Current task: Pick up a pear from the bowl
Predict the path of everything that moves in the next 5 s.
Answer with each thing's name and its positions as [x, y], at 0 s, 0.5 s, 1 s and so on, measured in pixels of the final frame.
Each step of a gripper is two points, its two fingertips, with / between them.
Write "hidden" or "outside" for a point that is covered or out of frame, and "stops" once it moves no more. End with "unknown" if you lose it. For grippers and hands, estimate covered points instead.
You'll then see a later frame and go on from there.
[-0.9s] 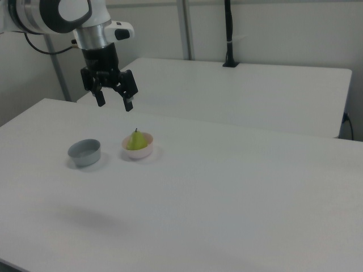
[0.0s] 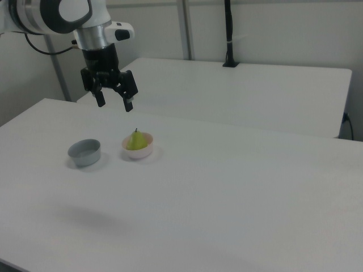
green pear: [137, 142] [137, 142] [137, 142] [137, 142] [137, 142] [137, 142] [137, 142] [137, 142] [137, 142] [137, 140] [138, 131]
gripper: [130, 110]/[104, 106] [130, 111]/[105, 108] [132, 113]/[108, 111] [136, 124]/[114, 122] [139, 134]/[117, 132] [142, 141]/[122, 139] [146, 140]/[126, 137] [146, 142]/[128, 141] [145, 143]/[131, 142] [145, 142]/[131, 141] [138, 124]/[124, 122]

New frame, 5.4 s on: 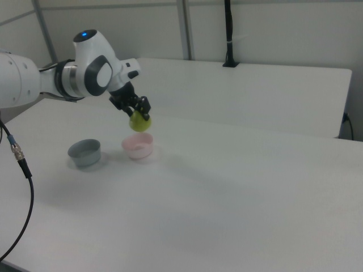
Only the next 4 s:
green pear: [140, 120] [172, 127] [183, 135] [189, 144] [191, 147] stops
gripper: [147, 119]/[134, 117] [182, 127]/[168, 124] [197, 137]/[182, 135] [198, 143]/[184, 141] [199, 146]/[184, 144] [200, 145]/[183, 143] [196, 132]/[177, 130] [168, 117]/[148, 114] [137, 108]/[114, 104]

